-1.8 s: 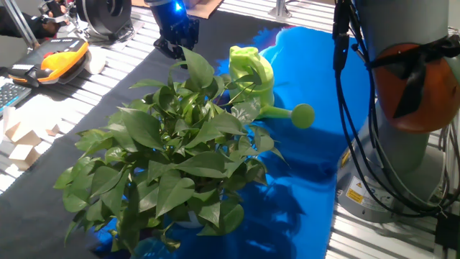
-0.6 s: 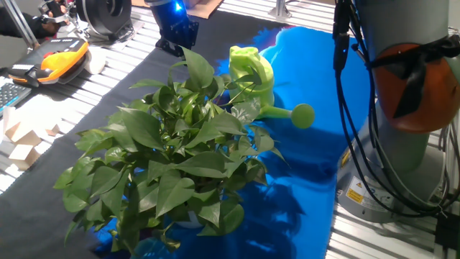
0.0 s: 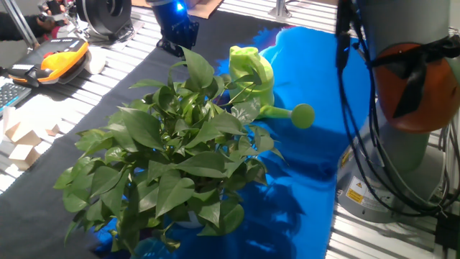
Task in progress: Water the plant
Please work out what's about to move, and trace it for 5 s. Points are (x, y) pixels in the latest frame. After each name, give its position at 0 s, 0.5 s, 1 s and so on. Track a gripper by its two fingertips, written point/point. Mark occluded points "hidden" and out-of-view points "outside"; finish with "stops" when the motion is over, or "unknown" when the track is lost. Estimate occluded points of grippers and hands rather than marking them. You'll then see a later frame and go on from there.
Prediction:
gripper: (189, 65)/(189, 65) (188, 65)/(188, 65) (188, 65)/(188, 65) (188, 65)/(188, 65) (193, 64)/(193, 64) (204, 56)/(207, 55) (209, 51)/(210, 51) stops

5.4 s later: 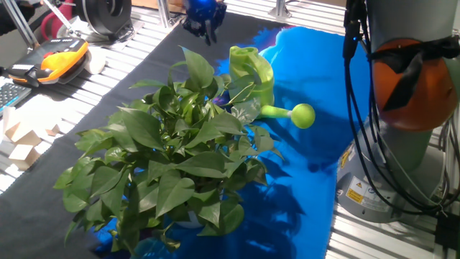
gripper: (209, 44)/(213, 42) (212, 34)/(221, 30) (223, 31)/(231, 28) (226, 36)/(235, 33) (224, 47)/(238, 42) (225, 52)/(239, 47) (228, 55)/(242, 50) stops

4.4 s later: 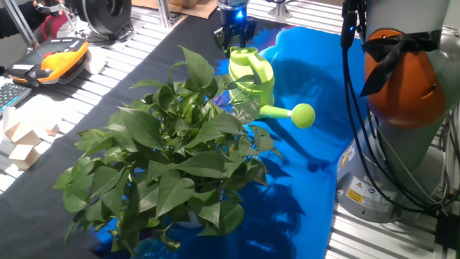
green watering can: (257, 87) (257, 87) (258, 87) (261, 88) (266, 84) (264, 73) (255, 62) (249, 53) (244, 45) (237, 40) (236, 38)
gripper: (229, 57)/(242, 52) (229, 57)/(242, 52) (229, 57)/(242, 52) (233, 62)/(246, 57) (237, 60)/(243, 58) (236, 54)/(241, 52) (230, 37)/(236, 35) (228, 25)/(235, 24) (227, 17)/(234, 16) (226, 13)/(233, 13) (226, 12)/(233, 12)

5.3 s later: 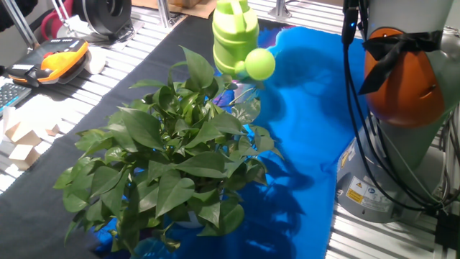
green watering can: (239, 41) (235, 42) (233, 42) (233, 39) (234, 35) (235, 31) (236, 32) (236, 35) (237, 35) (239, 37) (240, 38)
gripper: (226, 13)/(233, 12) (226, 12)/(233, 12) (226, 12)/(233, 12) (226, 12)/(233, 12) (227, 1)/(234, 0) outside outside outside stops

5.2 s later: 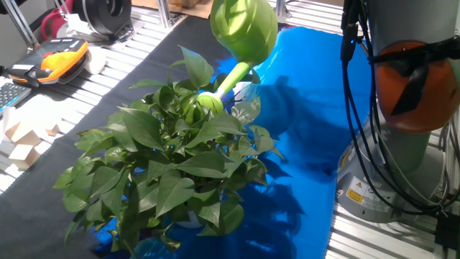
green watering can: (240, 39) (241, 39) (241, 39) (241, 39) (241, 39) (241, 39) (245, 38) (252, 35) (256, 32) (251, 37) (247, 47)
gripper: outside outside outside outside outside outside outside outside outside outside (223, 17)/(230, 15)

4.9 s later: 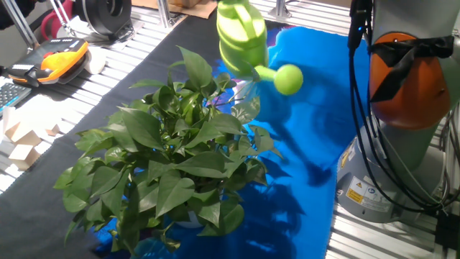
green watering can: (248, 45) (245, 58) (246, 70) (247, 78) (247, 81) (247, 84) (246, 93) (244, 98) stops
gripper: (224, 12)/(231, 10) (222, 31)/(228, 29) (223, 48)/(229, 46) (223, 48)/(229, 46) (223, 48)/(229, 46) (223, 57)/(229, 55) (223, 65)/(229, 64) (222, 69)/(229, 67) (220, 69)/(229, 67) (216, 57)/(231, 53) (227, 39)/(237, 36)

